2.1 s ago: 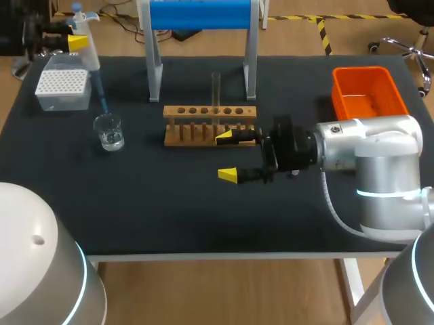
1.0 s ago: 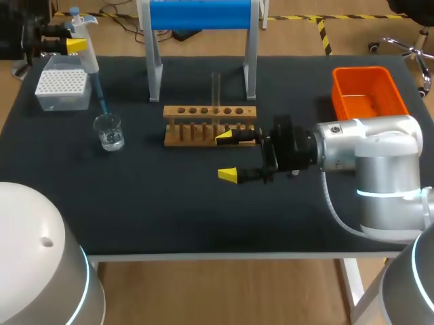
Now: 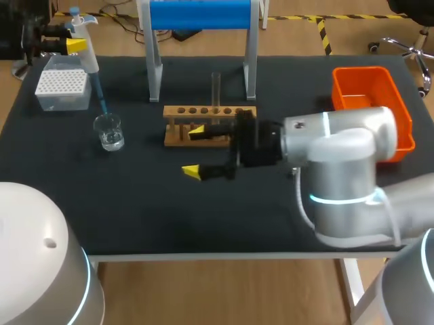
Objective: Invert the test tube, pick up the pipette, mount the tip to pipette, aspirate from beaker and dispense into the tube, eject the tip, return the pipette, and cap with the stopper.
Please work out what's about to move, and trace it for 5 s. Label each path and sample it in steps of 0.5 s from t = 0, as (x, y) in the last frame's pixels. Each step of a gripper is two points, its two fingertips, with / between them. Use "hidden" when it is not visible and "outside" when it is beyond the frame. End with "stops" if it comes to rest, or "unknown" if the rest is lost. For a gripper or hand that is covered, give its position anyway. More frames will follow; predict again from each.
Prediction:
white pipette with blue tip: (87, 51) (87, 51) (87, 51) (87, 51) (89, 60) (91, 69) (93, 76) (92, 79) stops
robot's left gripper: (86, 34)/(86, 41) (86, 34)/(86, 41) (86, 34)/(86, 41) (86, 34)/(86, 41) (87, 39)/(87, 46) (91, 52)/(92, 59) (93, 59)/(94, 66) (92, 65)/(93, 72) stops
robot's right gripper: (181, 169)/(186, 139) (156, 163)/(165, 133) (139, 157)/(151, 130) (131, 158)/(145, 131) (130, 159)/(144, 132) (130, 159)/(144, 132) (130, 159)/(144, 132) (130, 159)/(144, 132) (130, 159)/(144, 132) (130, 159)/(144, 132) (130, 150)/(145, 122)

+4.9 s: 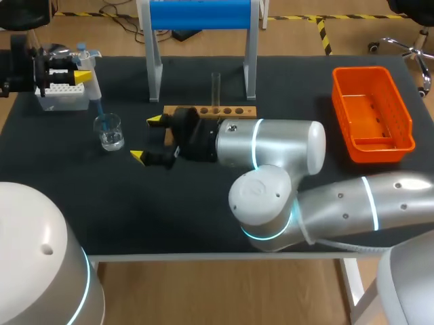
robot's right gripper: (130, 153)/(145, 126) (134, 128)/(149, 100) (138, 97)/(152, 66) (139, 76)/(145, 42) (134, 74)/(128, 42) (136, 61)/(130, 31) (119, 38)/(117, 25) (96, 32)/(96, 32) (80, 38)/(80, 38) (73, 43)/(73, 43) (73, 44)/(73, 44)

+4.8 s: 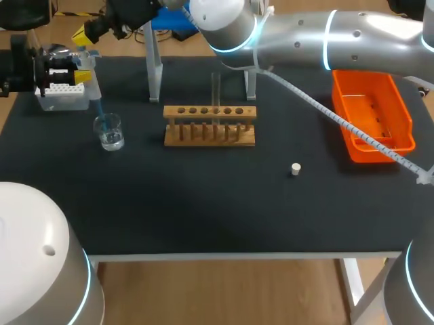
robot's right gripper: (73, 44)/(73, 44) (75, 46)/(75, 46) (77, 50)/(77, 50) (79, 56)/(79, 56) (75, 50)/(75, 50) (90, 27)/(88, 14) (159, 34)/(155, 8) (220, 57)/(216, 31) (239, 82)/(234, 56) (239, 82)/(234, 56) (231, 84)/(227, 59)

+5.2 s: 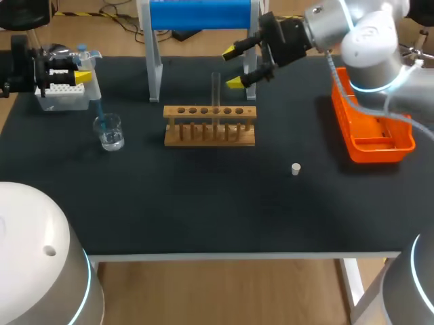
white pipette with blue tip: (91, 83) (91, 83) (91, 83) (91, 83) (91, 83) (91, 83) (91, 83) (91, 83) (92, 76) (93, 64) (94, 52)
robot's left gripper: (90, 66)/(91, 73) (90, 66)/(91, 73) (90, 66)/(91, 73) (90, 66)/(91, 73) (90, 66)/(91, 73) (90, 66)/(91, 73) (90, 66)/(91, 73) (90, 66)/(91, 73) (91, 65)/(92, 72) (91, 52)/(92, 59) (94, 34)/(95, 42)
robot's right gripper: (225, 85)/(221, 60) (220, 90)/(215, 67) (216, 102)/(211, 78) (212, 106)/(206, 83) (210, 105)/(204, 83) stops

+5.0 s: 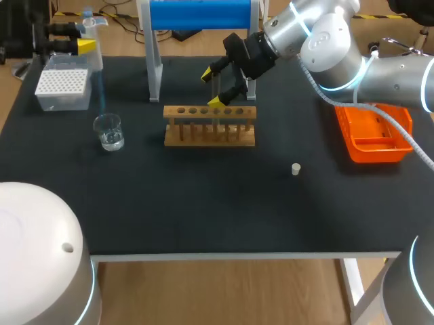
white pipette with blue tip: (94, 52) (133, 35) (172, 17) (190, 10) (194, 11) (199, 11) (210, 13) (213, 14) (213, 16) (209, 15) (214, 13)
robot's left gripper: (94, 34)/(95, 42) outside outside outside outside outside outside outside outside outside outside

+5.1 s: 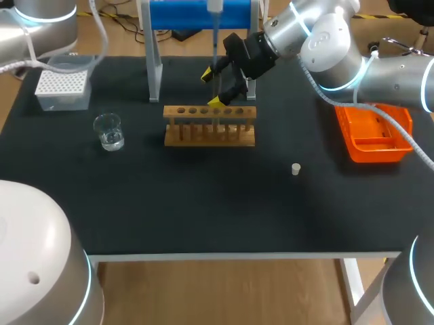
white pipette with blue tip: (215, 12) (217, 15) (216, 15) (215, 15) (216, 16) (217, 17) (214, 18) (213, 19) (213, 21) stops
robot's left gripper: outside outside outside outside outside outside outside outside outside/(218, 0) outside/(216, 4) (218, 2)/(217, 8)

